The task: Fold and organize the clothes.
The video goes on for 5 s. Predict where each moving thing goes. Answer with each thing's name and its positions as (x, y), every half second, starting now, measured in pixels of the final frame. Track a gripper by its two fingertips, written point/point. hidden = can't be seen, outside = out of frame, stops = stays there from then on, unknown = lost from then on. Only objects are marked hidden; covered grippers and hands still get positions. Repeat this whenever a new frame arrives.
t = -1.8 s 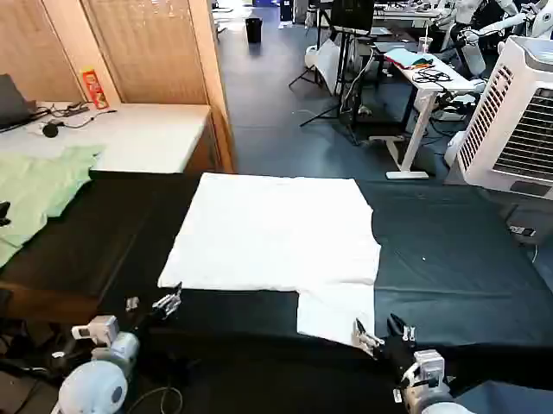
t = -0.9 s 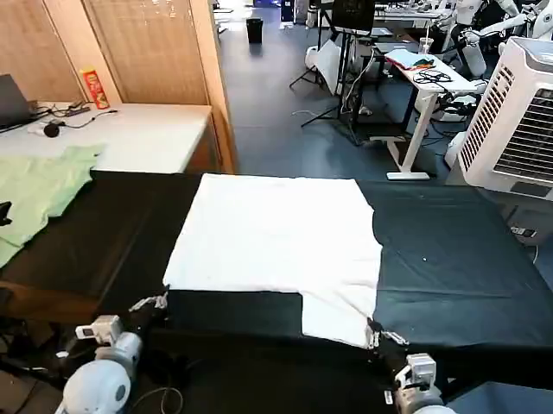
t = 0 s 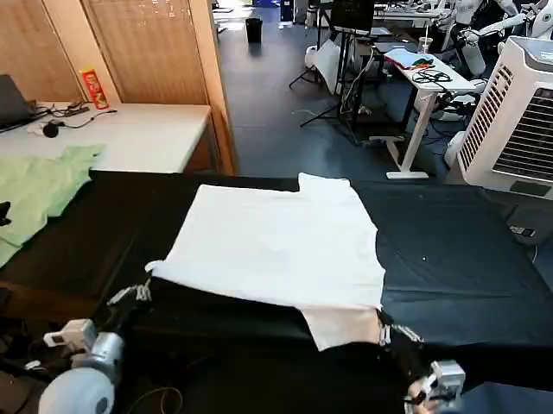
white T-shirt: (280, 251) (279, 237) (278, 230) (278, 228) (278, 228) (277, 229) (275, 231) (273, 246) (272, 264) stops
left gripper: (148, 277)/(150, 275) (155, 255)/(157, 254) (161, 242)/(164, 242) (168, 235)/(171, 235) (147, 240)/(178, 240) (151, 252)/(181, 250) (161, 258)/(170, 256) (152, 274)/(161, 272) (138, 294)/(154, 290) (126, 269)/(166, 273) (156, 219)/(189, 220)
right gripper: (376, 310)/(379, 310) (375, 268)/(377, 268) (370, 243)/(373, 243) (362, 229)/(365, 229) (354, 255)/(381, 249) (355, 271)/(382, 267) (367, 274)/(375, 273) (370, 296)/(380, 293) (371, 322)/(388, 317) (375, 288)/(407, 280) (367, 223)/(401, 220)

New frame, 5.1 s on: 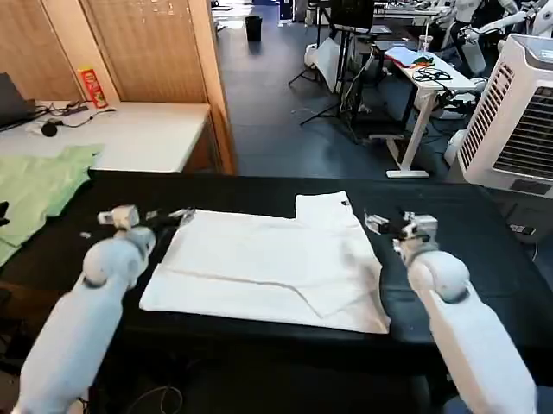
white T-shirt: (271, 267) (271, 267) (271, 267) (271, 267) (271, 267) (268, 269) (265, 278) (262, 284) stops
left gripper: (164, 208)/(194, 209) (172, 208)/(201, 209) (183, 208)/(200, 210) (190, 208)/(195, 209) (188, 205)/(191, 206) (177, 204)/(180, 205) (163, 222)/(166, 223) (153, 245)/(156, 246) (148, 263)/(154, 262) (146, 267)/(157, 266) (145, 252)/(166, 252)
right gripper: (365, 209)/(398, 208) (351, 205)/(374, 205) (341, 208)/(355, 204) (345, 215)/(351, 210) (353, 209)/(355, 207) (364, 219)/(366, 218) (362, 249)/(366, 247) (363, 273)/(365, 272) (362, 282)/(369, 280) (360, 278)/(374, 276) (355, 260)/(379, 259)

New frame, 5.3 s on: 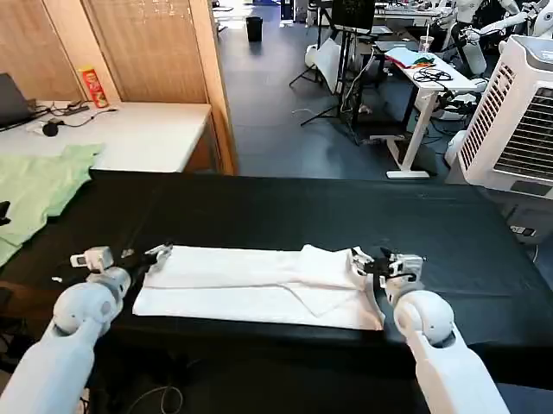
white T-shirt: (261, 285) (261, 285) (261, 285) (261, 285) (260, 285) (260, 285) (247, 283) (233, 281) (224, 279) (231, 279) (238, 280)
left gripper: (145, 242)/(172, 243) (151, 244)/(167, 245) (158, 246)/(163, 246) (150, 254)/(164, 253) (140, 263)/(166, 260) (129, 272)/(168, 267) (123, 267)/(150, 264) (118, 263)/(131, 261) (125, 260)/(128, 259) (183, 263)/(186, 261) (239, 264)/(242, 263)
right gripper: (352, 249)/(382, 248) (356, 251)/(374, 249) (360, 252)/(365, 250) (360, 254)/(371, 252) (359, 257)/(381, 255) (358, 259)/(391, 257) (358, 260)/(391, 258) (358, 261)/(392, 258) (360, 264)/(394, 260) (366, 271)/(400, 268) (372, 278)/(406, 276)

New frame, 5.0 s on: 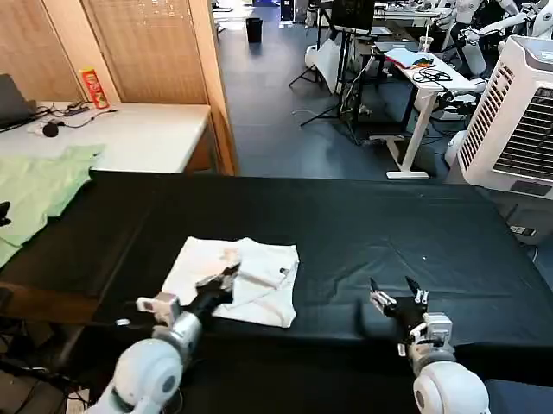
left gripper: (237, 265)/(240, 263) (259, 259)/(267, 258) (261, 256)/(281, 257) (251, 253)/(283, 255) (171, 250)/(219, 252) (155, 258)/(203, 257) (155, 259)/(200, 258) (155, 260)/(196, 260) stops
right gripper: (372, 278)/(406, 276) (366, 278)/(400, 275) (350, 276)/(384, 270) (329, 274)/(362, 264) (281, 271)/(311, 258) (268, 265)/(297, 252) (285, 268)/(317, 257) (303, 271)/(337, 261) (292, 287)/(316, 281) (279, 305)/(292, 301) (277, 319)/(285, 317)

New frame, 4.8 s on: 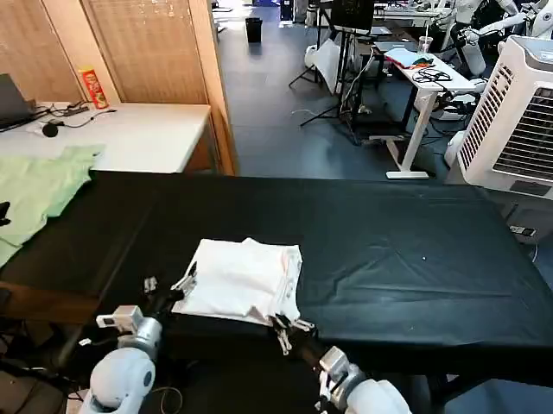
white T-shirt: (242, 282) (245, 285) (246, 285) (238, 283) (151, 258) (149, 257) (172, 263) (196, 269) (201, 268) (250, 264) (250, 264)
left gripper: (157, 264)/(196, 262) (162, 262)/(200, 260) (182, 276)/(210, 265) (184, 267)/(193, 261) (114, 225)/(118, 220) (123, 219)/(139, 218) (157, 225)/(187, 228) (191, 230)/(236, 237) (177, 228)/(219, 234) (160, 239)/(206, 238) (143, 273)/(193, 277)
right gripper: (270, 317)/(276, 315) (289, 324)/(303, 320) (288, 316)/(321, 300) (299, 308)/(332, 294) (302, 296)/(337, 286) (286, 288)/(319, 280) (265, 282)/(296, 275) (244, 276)/(272, 270) (253, 272)/(257, 271) (308, 263)/(327, 260) (341, 286)/(378, 272)

